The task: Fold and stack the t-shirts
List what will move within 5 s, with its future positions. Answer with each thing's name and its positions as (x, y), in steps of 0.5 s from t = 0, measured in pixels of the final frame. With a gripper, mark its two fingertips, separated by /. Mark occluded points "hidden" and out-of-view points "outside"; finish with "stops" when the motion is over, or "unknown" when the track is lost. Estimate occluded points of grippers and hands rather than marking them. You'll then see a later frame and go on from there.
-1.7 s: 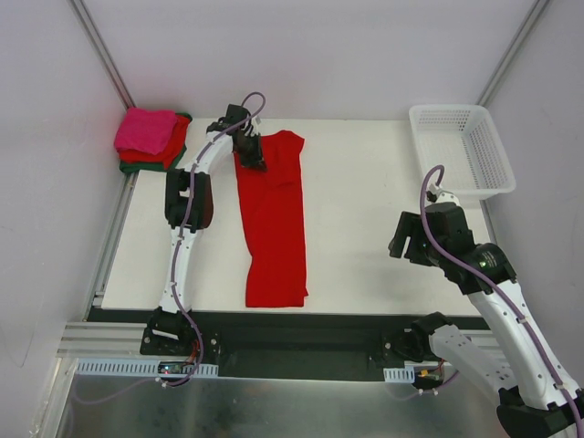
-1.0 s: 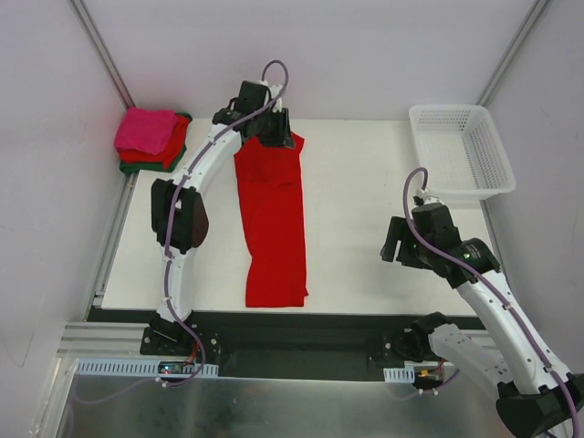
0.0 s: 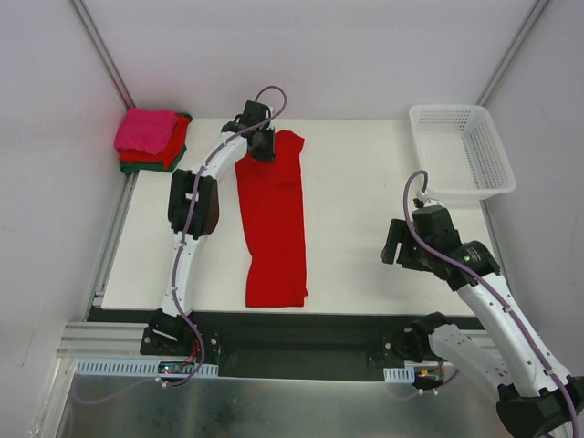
robot's left gripper: (275, 160)/(275, 160) (271, 160)/(272, 160) (271, 169)/(271, 169) (277, 168)/(277, 168) (287, 169)/(287, 169) (281, 145)/(298, 144) (260, 194)/(287, 193) (237, 250)/(263, 248) (232, 275)/(257, 271) (238, 281)/(262, 278) (241, 289)/(257, 285)
robot's right gripper: (383, 254)/(410, 259) (383, 254)/(410, 259) (384, 254)/(410, 259) (385, 255)/(411, 260) (385, 256)/(412, 260) (385, 257)/(411, 262) (356, 267)/(380, 272) (314, 280)/(336, 284) (280, 289)/(302, 293) (284, 297)/(307, 301) (286, 298)/(301, 301)

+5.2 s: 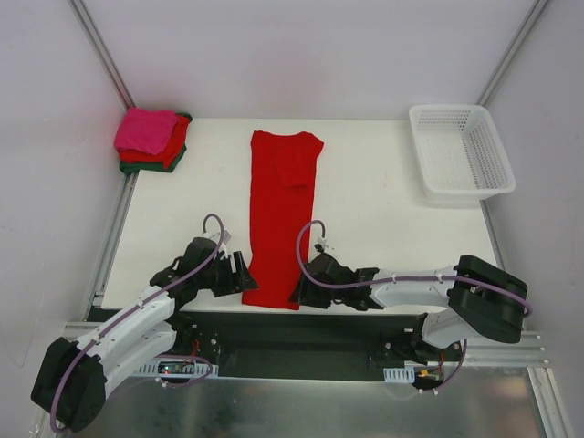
red t-shirt: (281, 216) (281, 216) (281, 217) (281, 218) (282, 216) (283, 208) (283, 199) (284, 194) stops
robot's left gripper: (241, 289)/(257, 286) (244, 291)/(256, 288) (246, 293)/(254, 292) (249, 295)/(249, 295) (251, 284)/(251, 284) (250, 268)/(250, 268) (254, 243)/(255, 243) (252, 216)/(252, 216) (258, 207)/(259, 207) stops
robot's right gripper: (290, 300)/(300, 302) (292, 301)/(300, 303) (294, 303)/(298, 303) (295, 304)/(296, 304) (299, 302)/(299, 302) (302, 282)/(302, 282) (307, 244)/(307, 244) (305, 227)/(305, 227) (308, 215)/(308, 215) stops

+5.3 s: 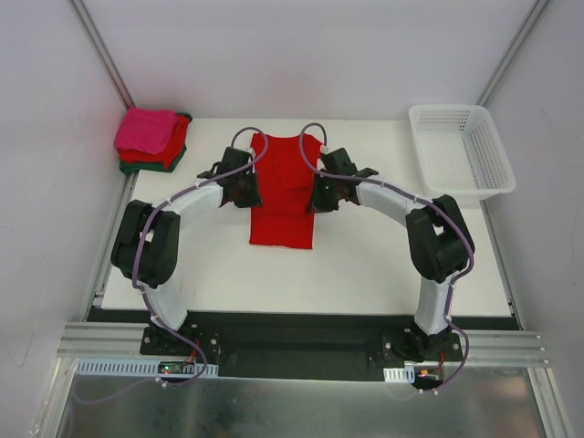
robot's left gripper: (260, 203)/(260, 203) (258, 203)/(259, 203) (245, 205)/(264, 202) (235, 187)/(263, 183) (264, 223)/(267, 223) (281, 216)/(282, 216) (285, 213)/(286, 213) (288, 210)/(289, 210) (290, 196)/(290, 196) (281, 191)/(281, 191) (291, 181)/(291, 181)
robot's right gripper: (308, 211)/(308, 211) (307, 208)/(307, 208) (305, 207)/(318, 209) (315, 191)/(331, 192) (338, 219)/(354, 220) (347, 232)/(364, 232) (350, 233)/(368, 234) (353, 236)/(371, 237) (355, 240)/(373, 240) (357, 242)/(376, 243) (358, 243)/(377, 244)

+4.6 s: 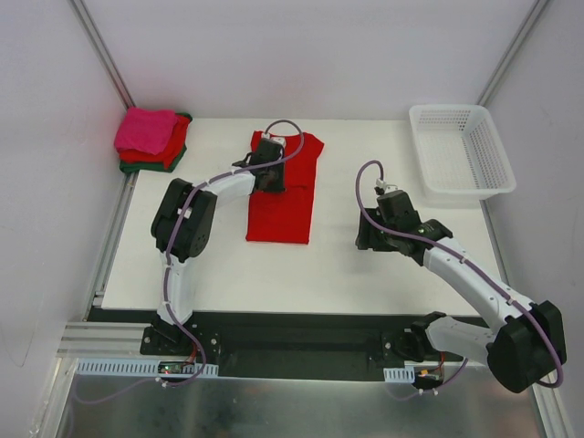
robot's left gripper: (282, 188)/(283, 188) (289, 181)/(290, 181) (248, 218)/(257, 218) (228, 242)/(239, 240) (227, 239)/(254, 232) (235, 238)/(258, 230) (246, 239)/(262, 232) (246, 236)/(259, 230) (251, 232)/(260, 228) (254, 234)/(256, 232) (254, 241)/(255, 241)
robot's right gripper: (357, 242)/(376, 243) (358, 243)/(377, 244) (332, 250)/(352, 253) (309, 249)/(326, 255) (303, 251)/(319, 256) (301, 249)/(318, 255) (294, 238)/(311, 243) (293, 236)/(308, 241) (300, 241)/(305, 242) (303, 243)/(303, 243) (305, 247)/(305, 247)

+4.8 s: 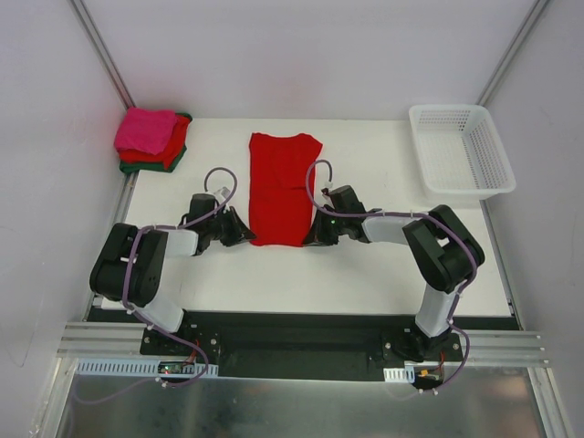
red t-shirt: (282, 189) (282, 206) (281, 223) (282, 230) (281, 223) (281, 216) (281, 215) (281, 214) (281, 211) (281, 207) (281, 206)
robot's left gripper: (256, 236)/(256, 236) (251, 257)/(251, 257) (248, 270)/(248, 270) (247, 273)/(248, 273) (244, 250)/(245, 250) (246, 229)/(246, 229) (250, 211)/(250, 210) (255, 199)/(255, 199) (258, 193)/(258, 193) (257, 186)/(257, 186) (239, 188)/(263, 178)
robot's right gripper: (303, 243)/(303, 243) (310, 262)/(310, 262) (311, 279)/(311, 279) (317, 284)/(317, 284) (316, 257)/(316, 257) (317, 232)/(317, 232) (316, 218)/(316, 218) (318, 207)/(318, 207) (316, 197)/(316, 197) (313, 191)/(314, 191) (317, 188)/(333, 190)

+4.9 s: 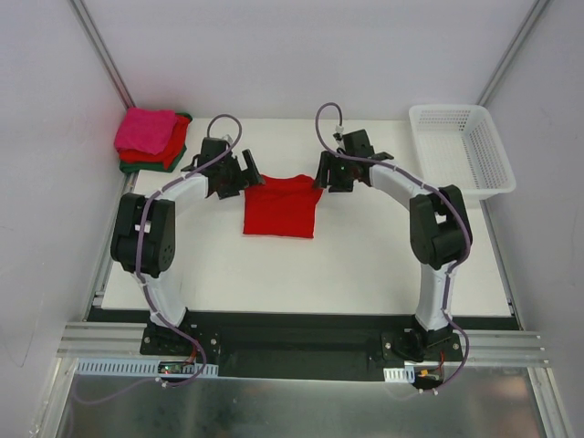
robot's left gripper: (241, 191)/(265, 181) (237, 171)/(258, 165) (282, 192)/(282, 192) (279, 183)/(279, 183) (277, 187)/(277, 187) (274, 190)/(274, 190) (263, 187)/(267, 184) (246, 236)/(263, 226) (237, 234)/(258, 224) (226, 204)/(250, 195) (229, 204)/(251, 195)
robot's right gripper: (313, 188)/(329, 190) (329, 187)/(346, 188) (343, 214)/(343, 214) (312, 189)/(312, 189) (299, 183)/(299, 183) (300, 192)/(300, 192) (309, 184)/(313, 186) (318, 222)/(329, 225) (318, 228)/(329, 231) (309, 223)/(321, 225) (304, 214)/(316, 217)

